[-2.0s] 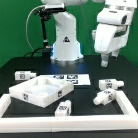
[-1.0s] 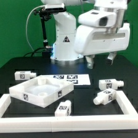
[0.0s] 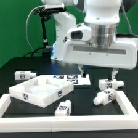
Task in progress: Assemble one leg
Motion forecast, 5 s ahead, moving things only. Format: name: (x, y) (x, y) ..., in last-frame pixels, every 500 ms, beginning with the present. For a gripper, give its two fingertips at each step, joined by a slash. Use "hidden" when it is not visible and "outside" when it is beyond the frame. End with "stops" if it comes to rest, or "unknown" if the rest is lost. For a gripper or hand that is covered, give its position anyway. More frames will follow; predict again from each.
white table leg: (105, 97) (105, 97) (105, 97) (105, 97) (96, 92) (85, 82) (86, 75) (85, 81) (87, 82) stops
gripper: (86, 78)/(108, 80) (89, 78)/(110, 82) (94, 92)/(114, 97) (96, 96)/(112, 100) (98, 97)/(107, 99) (79, 77)/(87, 78) (81, 76)/(90, 77) (80, 80)/(87, 81) (83, 82)/(90, 83) (71, 69)/(90, 69) (71, 69)/(92, 69)

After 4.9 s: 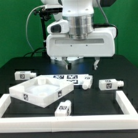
white table leg: (63, 110) (63, 110) (63, 110) (63, 110) (62, 110) (55, 108) (45, 93) (49, 82) (56, 72) (62, 67) (68, 63)
gripper: (71, 69)/(92, 69) (62, 83)/(84, 82) (60, 94)/(82, 93) (45, 112)/(68, 111) (53, 113)/(72, 113) (52, 112)/(62, 111) (33, 98)/(43, 97) (49, 79)/(58, 78) (52, 76)/(60, 76) (64, 61)/(71, 61) (65, 64)/(72, 64)

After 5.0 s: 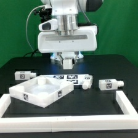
white table leg: (68, 63) (71, 68) (75, 73) (75, 77) (73, 80) (73, 81) stops
gripper: (65, 64)/(72, 64) (65, 75)/(72, 76) (71, 78)/(78, 78) (74, 77)/(80, 77) (69, 79)/(75, 79) (69, 81)/(76, 81) (65, 69)/(81, 68) (48, 70)/(64, 68) (48, 71)/(64, 69) (50, 80)/(65, 77) (46, 80)/(59, 77)

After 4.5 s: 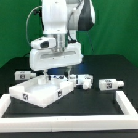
white square tabletop: (42, 91) (42, 91) (42, 91) (41, 91) (37, 90) (38, 88) (45, 82) (55, 85) (65, 92) (75, 99) (86, 102)
gripper: (50, 80)/(65, 77) (46, 80)/(59, 77) (48, 84)/(61, 79) (48, 85)/(59, 80) (53, 83)/(54, 82) (52, 78)/(53, 78) (55, 72)/(56, 71) (67, 75)/(68, 75) (73, 77)/(74, 76) (76, 85)/(76, 85) (84, 89)/(84, 88)

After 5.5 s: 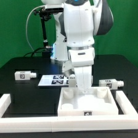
white square tabletop: (87, 105) (95, 106) stops
gripper: (85, 92)/(85, 91) (91, 95)/(91, 94) (90, 96)/(90, 93) (84, 92)/(85, 84) (79, 77)/(84, 71) (69, 76)/(82, 71) (64, 75)/(82, 72) (64, 74)/(83, 72) (65, 74)/(83, 71) (59, 75)/(77, 75) (61, 75)/(79, 75)

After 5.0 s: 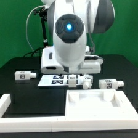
white table leg: (73, 81) (73, 81) (73, 81) (73, 80) (72, 78) (73, 76) (79, 70) (94, 69) (104, 72) (106, 77) (108, 78)
gripper: (61, 75)/(79, 75) (62, 77)/(80, 76) (62, 78)/(79, 77) (62, 80)/(79, 80) (65, 82)/(76, 81) (68, 75)/(76, 75) (75, 66)/(84, 65) (90, 62)/(99, 61) (99, 61)/(109, 60) (99, 68)/(110, 67) (103, 70)/(113, 69)

